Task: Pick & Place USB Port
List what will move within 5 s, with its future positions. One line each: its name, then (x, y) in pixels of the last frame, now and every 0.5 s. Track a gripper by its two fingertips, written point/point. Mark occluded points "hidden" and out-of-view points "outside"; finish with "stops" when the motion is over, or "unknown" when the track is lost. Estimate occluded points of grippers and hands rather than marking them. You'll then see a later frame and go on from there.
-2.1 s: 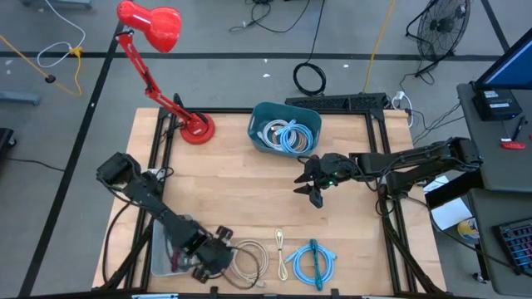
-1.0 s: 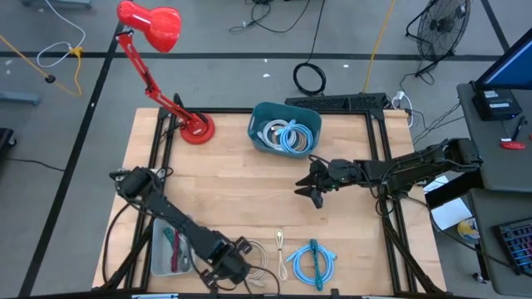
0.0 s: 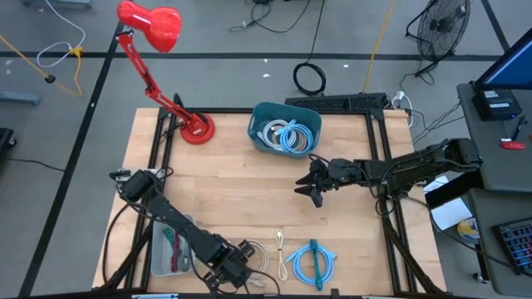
beige coiled cable: (249, 261) (254, 250) (258, 238) (263, 212) (267, 185) (269, 165) (271, 147) (268, 154) (250, 203) (252, 200) (254, 198)
robot's left gripper: (241, 267)/(233, 275) (239, 268)/(235, 272) (249, 253)/(248, 256) (263, 229)/(262, 231) (269, 200)/(270, 202) (277, 174)/(278, 176) (279, 164)/(280, 166) (273, 169)/(274, 171) (240, 218)/(239, 220) (242, 214)/(241, 216) (244, 218)/(243, 220)
robot's right gripper: (294, 189)/(295, 183) (292, 188)/(293, 182) (291, 188)/(293, 182) (290, 186)/(291, 180) (289, 184)/(289, 179) (291, 175)/(292, 170) (285, 160)/(289, 154) (283, 163)/(285, 157) (286, 185)/(286, 183) (273, 187)/(272, 189) (266, 184)/(265, 185)

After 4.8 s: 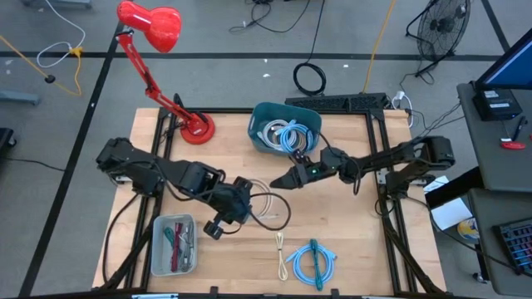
beige coiled cable: (254, 198) (254, 199) (254, 198) (256, 194) (258, 192) (258, 191) (260, 167) (262, 143) (270, 133) (279, 126) (276, 132)
robot's left gripper: (242, 216)/(241, 218) (243, 217)/(242, 219) (242, 216)/(240, 218) (244, 211)/(243, 213) (248, 208)/(247, 210) (249, 208)/(247, 210) (244, 191)/(243, 202) (237, 180)/(237, 190) (236, 188)/(237, 199) stops
robot's right gripper: (271, 183)/(270, 186) (264, 187)/(264, 187) (264, 189)/(266, 189) (264, 188)/(266, 188) (264, 187)/(265, 187) (264, 186)/(264, 186) (261, 165)/(261, 165) (265, 138)/(265, 139) (278, 127)/(278, 127) (284, 122)/(284, 122) (277, 130)/(277, 130)

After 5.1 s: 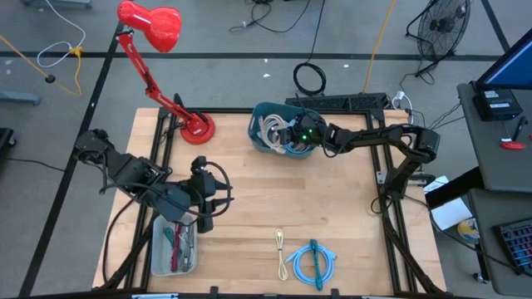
robot's left gripper: (233, 188)/(235, 198) (232, 191)/(234, 201) (232, 191)/(234, 201) (232, 191)/(234, 201) (241, 169)/(244, 178) (246, 144)/(251, 152) (253, 138)/(256, 146) (259, 165)/(262, 172) (259, 183)/(260, 191) (256, 189)/(258, 197) (258, 192)/(260, 199)
robot's right gripper: (277, 130)/(278, 130) (275, 131)/(277, 130) (276, 131)/(281, 129) (285, 110)/(290, 108) (304, 95)/(303, 92) (326, 122)/(324, 114) (323, 158)/(322, 147) (315, 186)/(315, 177) (316, 206)/(315, 198) (320, 220)/(319, 212) (326, 255)/(324, 246)

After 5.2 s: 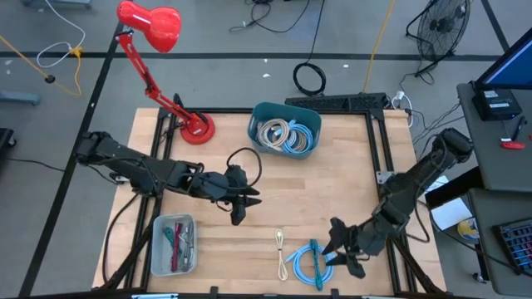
teal bundled USB cable: (316, 264) (316, 264) (316, 264) (316, 264) (316, 264) (316, 264) (311, 262) (307, 260) (301, 242) (296, 201) (295, 175)
robot's left gripper: (260, 194)/(262, 202) (260, 200)/(262, 207) (257, 210)/(259, 218) (249, 219)/(249, 228) (244, 226)/(243, 236) (241, 232)/(240, 242) (241, 232)/(240, 242) (241, 233)/(240, 242) (242, 228)/(242, 237) (253, 200)/(256, 208) (277, 169)/(278, 177)
robot's right gripper: (327, 266)/(324, 257) (324, 270)/(321, 259) (325, 273)/(324, 265) (323, 277)/(326, 273) (312, 267)/(316, 264) (317, 269)/(321, 266) (314, 268)/(318, 265) (312, 269)/(314, 268) (298, 257)/(299, 257) (293, 203)/(294, 202) (292, 182)/(292, 181)

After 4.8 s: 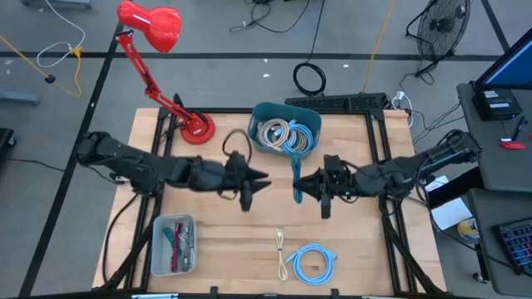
teal bundled USB cable: (297, 177) (294, 171) (288, 169) (280, 170) (276, 170) (275, 172) (258, 151) (226, 192) (194, 230) (175, 239) (171, 243)
robot's left gripper: (269, 177)/(271, 184) (279, 168)/(278, 177) (280, 158)/(278, 166) (279, 164)/(277, 171) (279, 167)/(277, 173) (278, 169)/(278, 171) (261, 140)/(261, 141) (229, 200)/(229, 201) (195, 229)/(195, 230) (169, 241)/(170, 241) (170, 244)/(170, 244)
robot's right gripper: (293, 184)/(293, 183) (290, 178)/(290, 177) (284, 175)/(284, 174) (276, 175)/(276, 174) (272, 176)/(272, 175) (272, 180)/(272, 177) (289, 199)/(283, 189) (298, 187)/(294, 176) (291, 176)/(289, 166) (289, 168)/(289, 158) (289, 167)/(289, 157)

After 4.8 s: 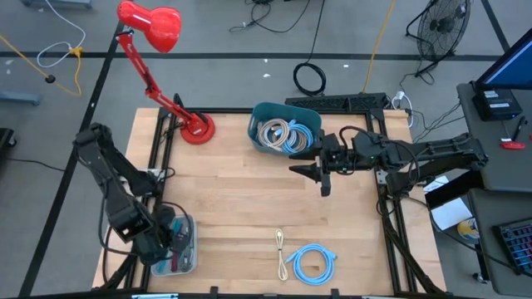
robot's left gripper: (168, 242)/(169, 242) (168, 238)/(168, 239) (166, 238)/(168, 239) (168, 236)/(176, 239) (192, 201)/(197, 203) (203, 166)/(206, 169) (224, 158)/(224, 164) (245, 183)/(243, 191) stops
robot's right gripper: (289, 167)/(289, 157) (289, 167)/(289, 158) (289, 167)/(289, 158) (289, 167)/(289, 158) (289, 166)/(289, 157) (292, 147)/(292, 139) (287, 141)/(287, 134) (271, 192)/(268, 182) (280, 229)/(277, 217) (296, 239)/(293, 230) (312, 249)/(309, 241)

